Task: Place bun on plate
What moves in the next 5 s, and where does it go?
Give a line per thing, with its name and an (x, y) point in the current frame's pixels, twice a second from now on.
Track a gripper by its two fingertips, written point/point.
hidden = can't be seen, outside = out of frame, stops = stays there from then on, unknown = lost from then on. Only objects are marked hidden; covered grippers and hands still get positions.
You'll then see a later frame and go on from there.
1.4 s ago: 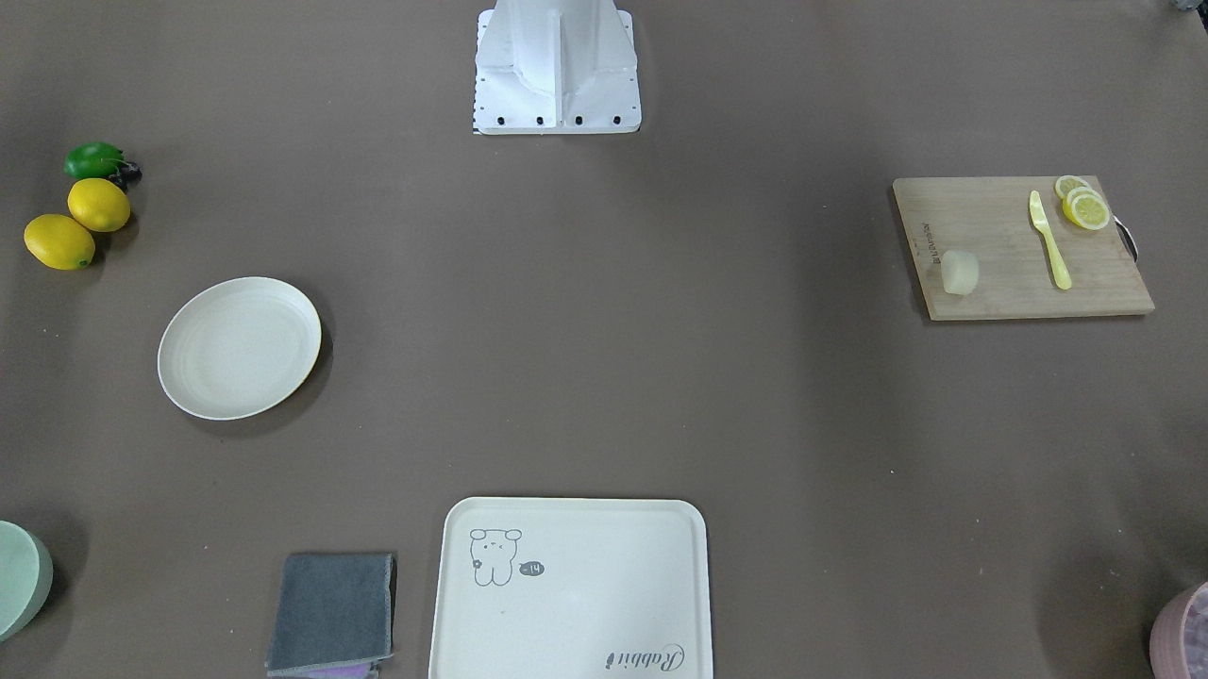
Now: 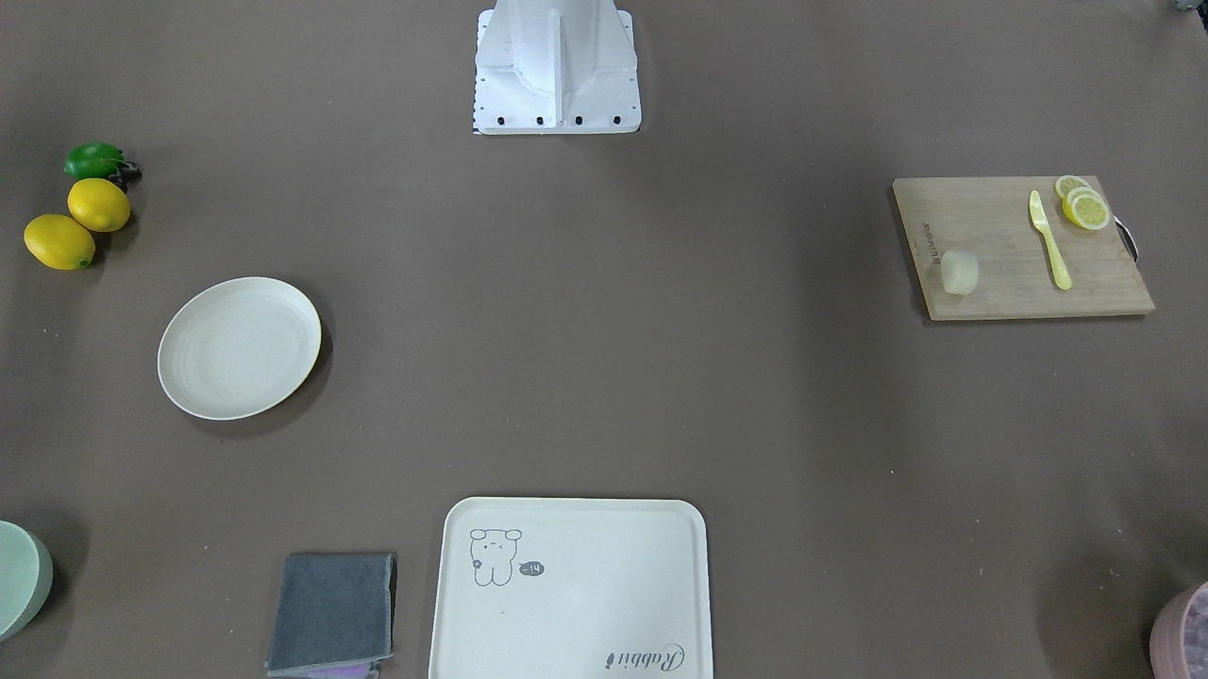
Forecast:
robot's right gripper: outside outside outside outside outside outside outside outside (21, 321)/outside (169, 358)/(95, 371) (180, 357)/(114, 369)

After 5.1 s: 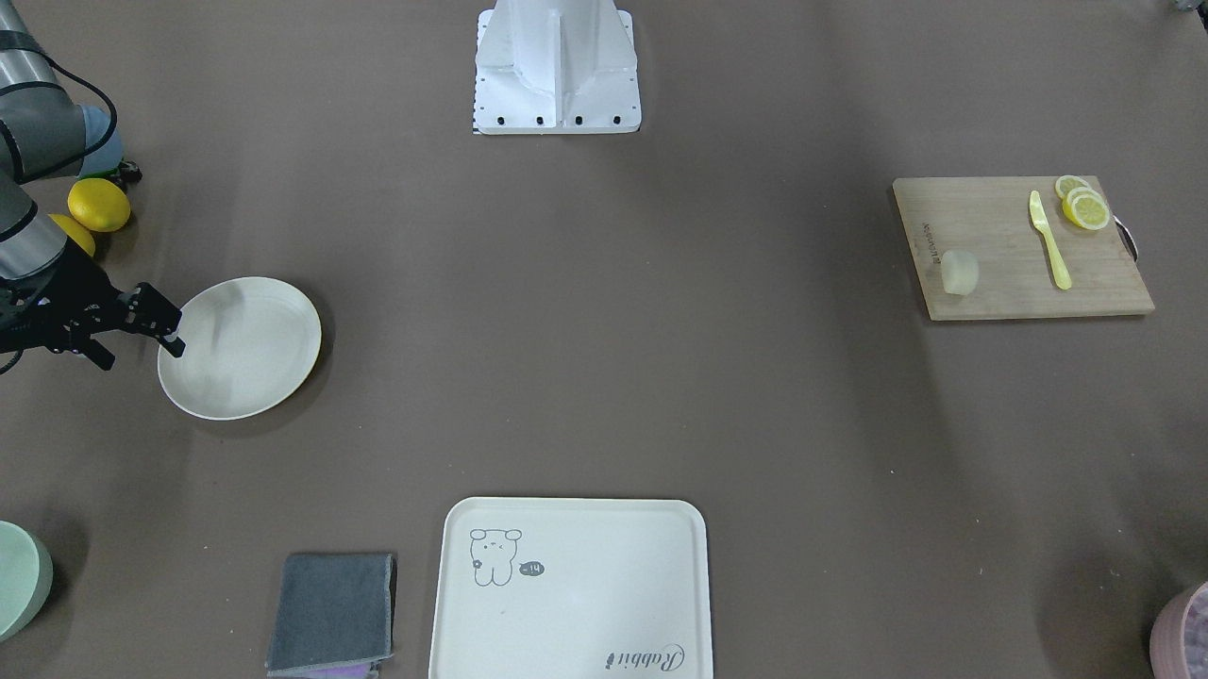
round white plate: (240, 347) (243, 346) (246, 345) (279, 340) (337, 331) (508, 310) (565, 312) (572, 318) stops
robot's left gripper: outside outside outside outside outside outside outside outside outside (1130, 317)/(1072, 311) (1034, 299)/(976, 294)
robot's right gripper: (181, 354)/(116, 366) (195, 348)/(141, 358) (178, 356)/(169, 358) (191, 350)/(188, 351) (288, 337)/(285, 337) (445, 320)/(442, 321) (500, 321)/(497, 321) (504, 318)/(500, 319) (506, 294)/(452, 301) (424, 317)/(351, 325) (367, 312)/(293, 321)

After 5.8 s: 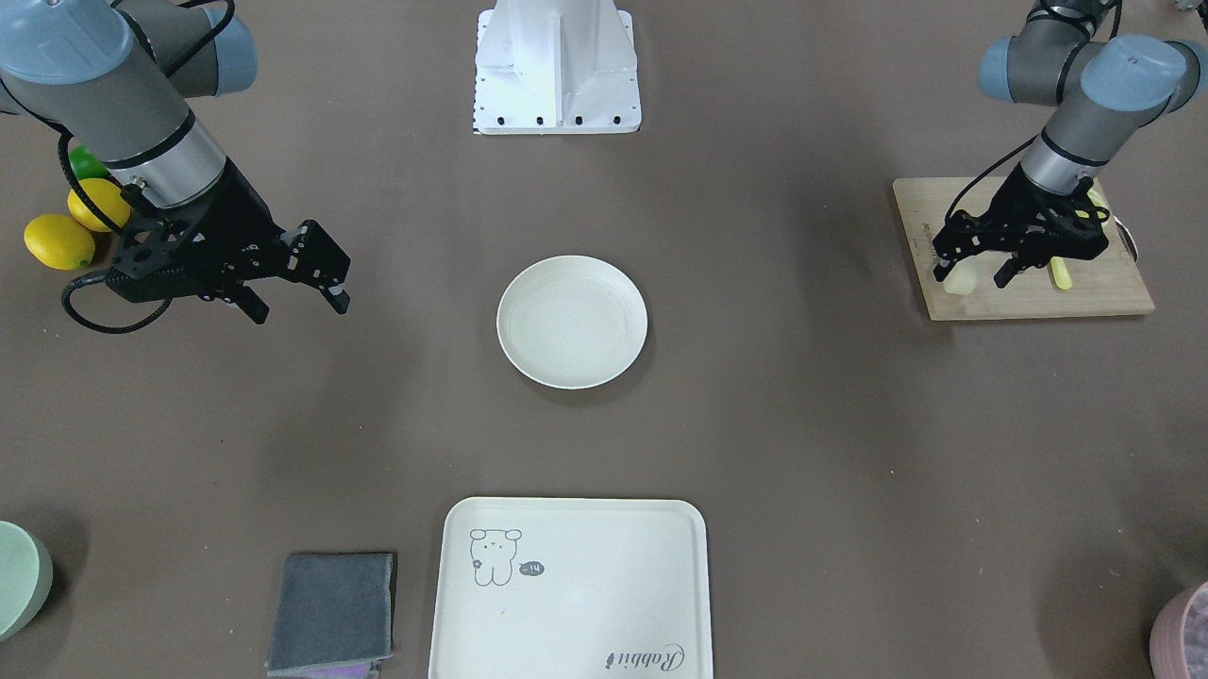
pale steamed bun: (959, 272) (959, 272) (958, 272) (956, 272) (954, 272) (916, 292) (856, 324) (746, 317) (616, 292) (579, 300) (576, 306)
robot's left gripper: (995, 286)/(940, 280) (995, 274)/(946, 268) (985, 274)/(940, 267) (971, 275)/(948, 271) (968, 274)/(945, 270) (948, 286)/(925, 281) (882, 326)/(858, 324) (742, 318)/(715, 320) (615, 284)/(590, 285) (590, 307)/(566, 309) (590, 306)/(553, 308)

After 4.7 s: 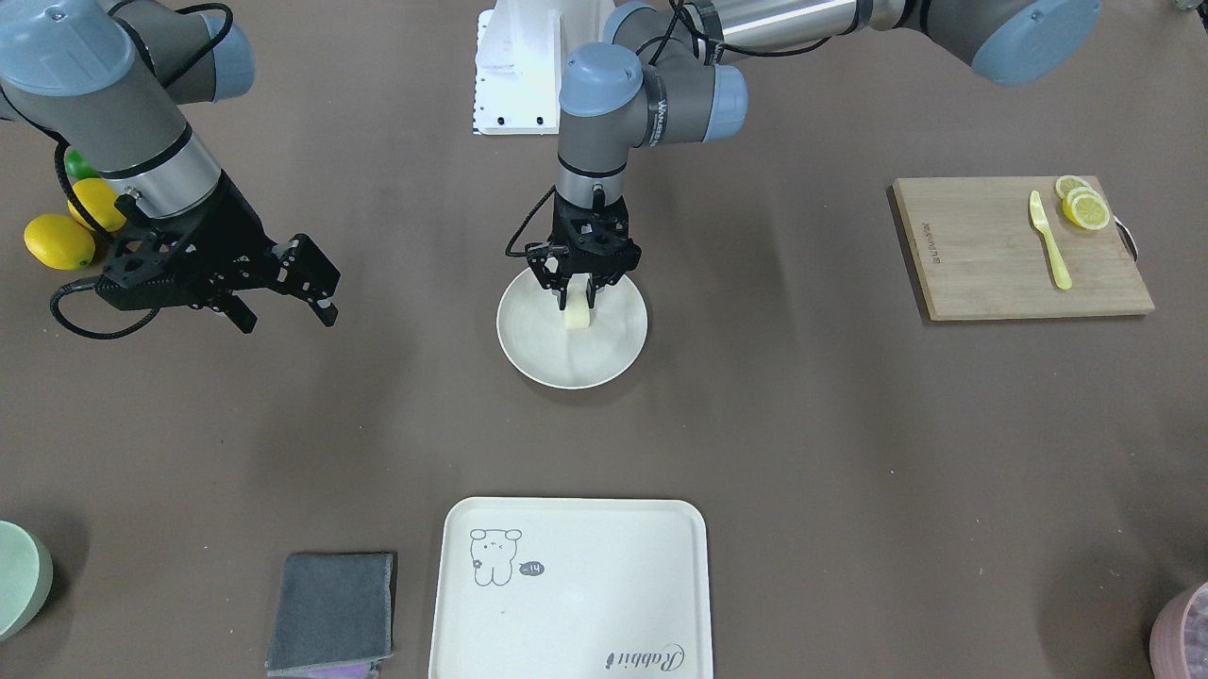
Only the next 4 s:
robot's left gripper: (587, 309)/(563, 311) (596, 301)/(541, 303) (639, 307)/(568, 310) (770, 375)/(691, 380) (954, 401)/(871, 408) outside/(1136, 344) outside outside outside
robot's right gripper: (331, 321)/(256, 328) (332, 321)/(257, 328) (323, 316)/(249, 322) (191, 311)/(119, 313) outside outside outside stops

